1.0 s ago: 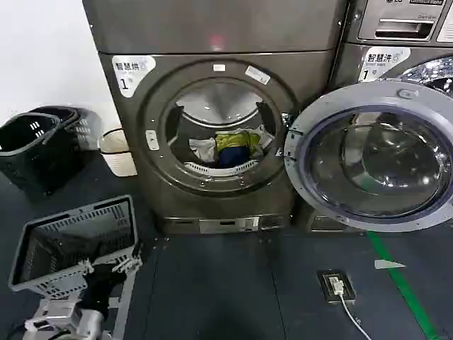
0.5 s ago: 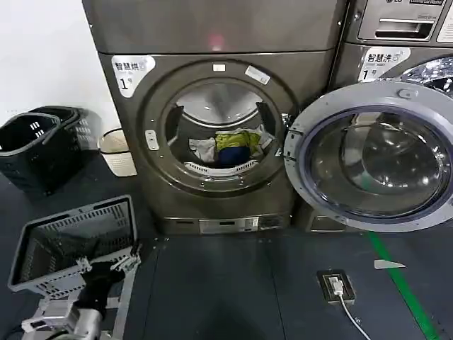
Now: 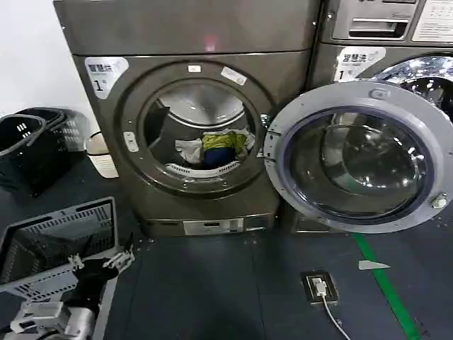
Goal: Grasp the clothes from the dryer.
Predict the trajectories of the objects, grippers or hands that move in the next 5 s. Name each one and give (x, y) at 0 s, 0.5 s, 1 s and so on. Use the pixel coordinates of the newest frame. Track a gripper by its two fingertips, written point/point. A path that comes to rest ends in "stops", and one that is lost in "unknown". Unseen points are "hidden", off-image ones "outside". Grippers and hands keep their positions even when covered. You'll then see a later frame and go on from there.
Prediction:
dark blue garment: (219, 157) (208, 157) (197, 157) (196, 158) (193, 166) (193, 175) (194, 184) (194, 190) stops
robot gripper: (91, 236)/(132, 233) (89, 237)/(130, 234) (89, 237)/(130, 233) (89, 234)/(130, 232) (89, 232)/(130, 229) (89, 231)/(129, 228) (88, 232)/(128, 229) (89, 227)/(129, 225) (104, 206)/(140, 204) (128, 174)/(158, 173) (147, 149)/(173, 149)

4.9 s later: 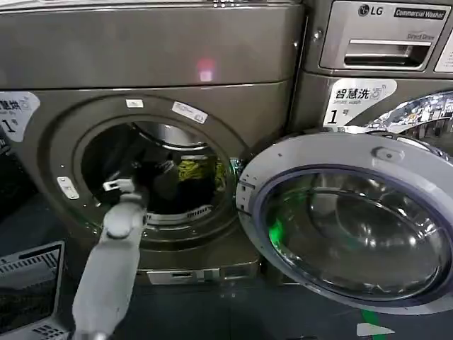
dark blue garment: (195, 192) (195, 192) (195, 192) (195, 192) (195, 192) (195, 192) (201, 187) (202, 177) (182, 161) (170, 151) (171, 151)
robot gripper: (144, 151)/(171, 152) (156, 140)/(179, 141) (171, 152)/(190, 159) (174, 181)/(191, 188) (176, 198)/(191, 191) (183, 197)/(191, 193) (190, 189)/(196, 187) (191, 175)/(195, 176) (170, 157)/(174, 157) (157, 146)/(161, 146) (156, 148)/(161, 148)

